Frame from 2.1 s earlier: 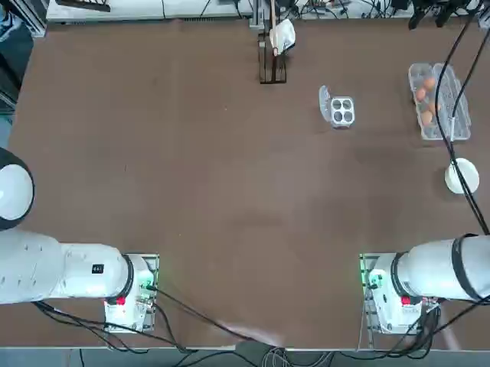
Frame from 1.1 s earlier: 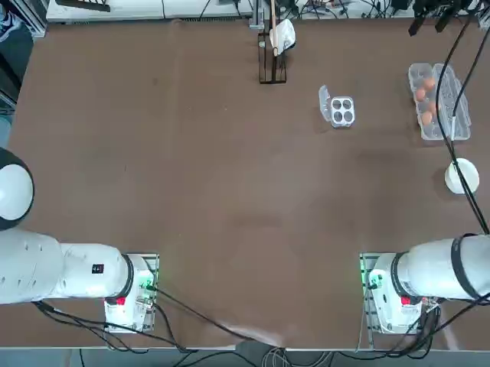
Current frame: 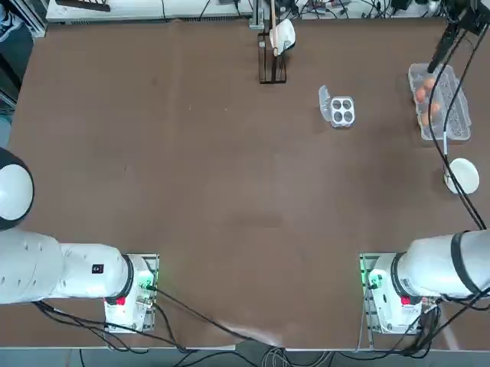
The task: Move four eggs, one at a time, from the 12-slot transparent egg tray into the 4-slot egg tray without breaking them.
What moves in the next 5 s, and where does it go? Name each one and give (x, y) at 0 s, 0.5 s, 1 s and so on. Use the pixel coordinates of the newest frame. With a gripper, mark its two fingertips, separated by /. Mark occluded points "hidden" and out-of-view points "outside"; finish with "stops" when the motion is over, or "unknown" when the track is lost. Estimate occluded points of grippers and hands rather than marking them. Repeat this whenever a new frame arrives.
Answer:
right gripper: (430, 72)/(442, 61) (443, 70)/(442, 94) (435, 83)/(438, 107) (425, 94)/(429, 116) (426, 102)/(430, 124) (426, 108)/(430, 128) (426, 109)/(429, 129) (424, 109)/(427, 129) (423, 110)/(426, 128) (423, 110)/(426, 126) (420, 106)/(422, 122)

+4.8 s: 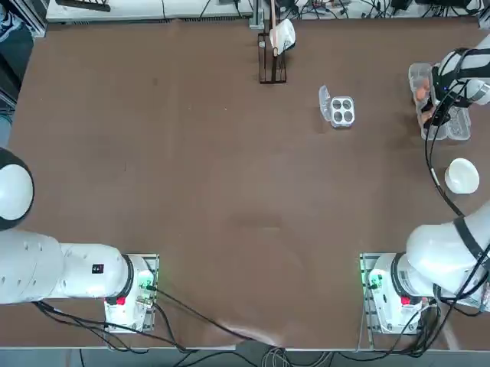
brown egg: (427, 116) (419, 108) (411, 100) (403, 92) (380, 98) (356, 103) (348, 108) (346, 110) (345, 112) (341, 114) (339, 115)
right gripper: (423, 110)/(426, 126) (417, 101)/(418, 117) (411, 92)/(411, 108) (405, 83)/(403, 99) (379, 89)/(378, 103) (353, 95)/(352, 108) (344, 101)/(342, 113) (342, 103)/(341, 115) (341, 105)/(339, 116) (338, 107)/(336, 118) (335, 108)/(334, 119)

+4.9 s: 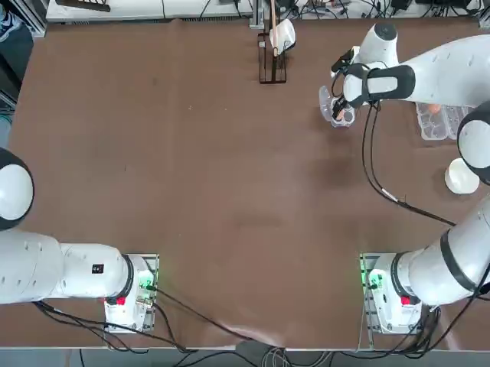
right gripper: (335, 108)/(335, 119) (335, 109)/(334, 119) (334, 108)/(333, 120) (346, 96)/(345, 109) (383, 86)/(381, 102) (413, 76)/(410, 97) (419, 70)/(420, 93) (420, 75)/(423, 97) (420, 84)/(423, 106) stops

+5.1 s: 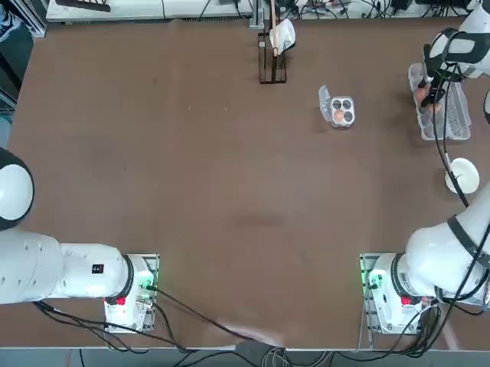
brown egg: (420, 94) (420, 94) (420, 94) (421, 95) (426, 91) (428, 81) (412, 76) (387, 79) (367, 82) (354, 89) (348, 93)
right gripper: (420, 86)/(423, 106) (419, 86)/(421, 105) (418, 86)/(420, 104) (418, 88)/(421, 104) (423, 83)/(426, 99) (427, 73)/(429, 89) (412, 68)/(410, 84) (387, 70)/(384, 84) (364, 73)/(362, 86) (350, 81)/(349, 93) (343, 85)/(343, 97)

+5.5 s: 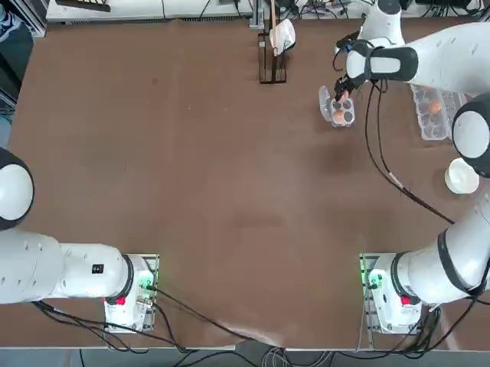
right gripper: (337, 89)/(337, 100) (336, 93)/(336, 105) (334, 94)/(335, 107) (333, 94)/(333, 107) (334, 90)/(334, 102) (361, 76)/(358, 90) (396, 76)/(394, 95) (422, 81)/(421, 102) (428, 86)/(429, 108) (432, 91)/(435, 112) (430, 92)/(434, 112)

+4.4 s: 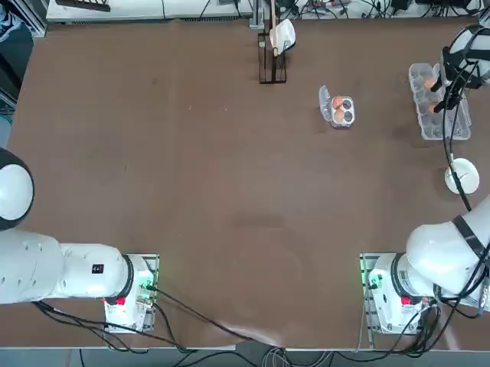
brown egg: (434, 107) (434, 107) (434, 107) (434, 107) (434, 107) (435, 105) (440, 88) (430, 76) (397, 77) (376, 83) (361, 91)
right gripper: (433, 90)/(436, 112) (431, 92)/(434, 112) (430, 95)/(434, 115) (431, 99)/(435, 116) (430, 100)/(434, 116) (431, 98)/(435, 113) (437, 81)/(440, 97) (429, 68)/(431, 84) (398, 68)/(395, 83) (376, 75)/(372, 89) (359, 84)/(357, 97)

